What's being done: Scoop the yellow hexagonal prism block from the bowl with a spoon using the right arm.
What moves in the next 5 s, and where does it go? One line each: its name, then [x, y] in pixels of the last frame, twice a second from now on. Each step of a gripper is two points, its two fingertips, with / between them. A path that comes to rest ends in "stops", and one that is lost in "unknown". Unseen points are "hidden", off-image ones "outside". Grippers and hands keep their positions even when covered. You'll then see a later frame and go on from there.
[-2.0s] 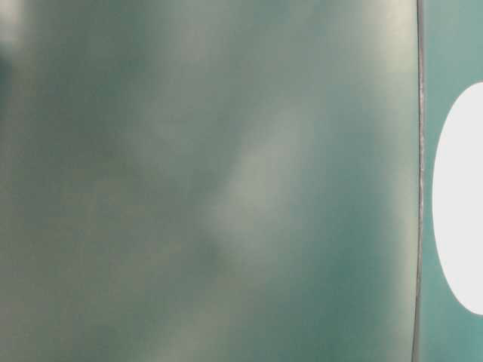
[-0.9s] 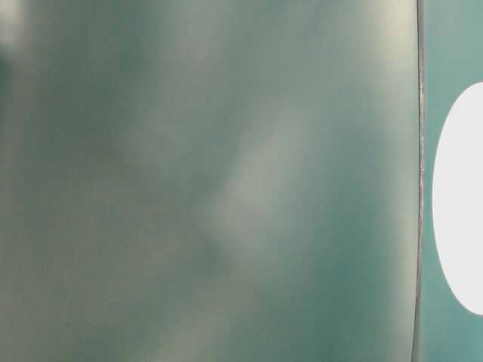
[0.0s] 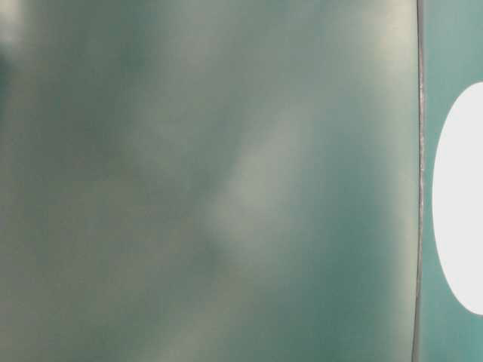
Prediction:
red plastic spoon: hidden hidden hidden hidden hidden hidden hidden hidden [420, 54] [381, 87] [407, 117]
robot's right gripper: outside outside outside outside outside outside outside outside outside/[398, 22] [331, 75]/[339, 78] [382, 110]/[385, 105]

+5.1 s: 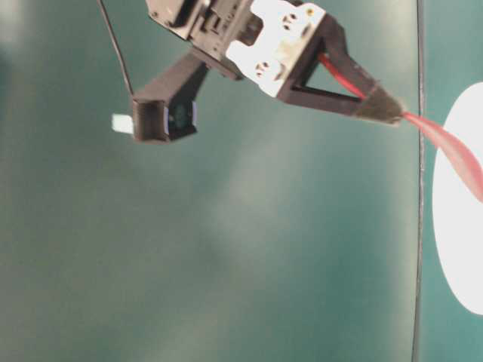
red plastic spoon: [419, 123] [442, 119] [465, 115] [478, 123] [474, 148] [457, 175] [442, 187] [420, 185] [399, 182] [372, 180] [333, 178]
yellow hexagonal prism block: hidden hidden hidden hidden hidden hidden [477, 264] [449, 261] [421, 258] [388, 252] [342, 250]
robot's right gripper: [398, 109]/[399, 105] [426, 102]/[423, 97] [464, 96]/[457, 92] [474, 119]/[465, 111] [458, 157]/[450, 146] [435, 183]/[430, 169] [422, 195]/[417, 180] [423, 195]/[417, 180] [410, 173]/[405, 162] [348, 169]/[350, 159] [322, 176]/[329, 164]

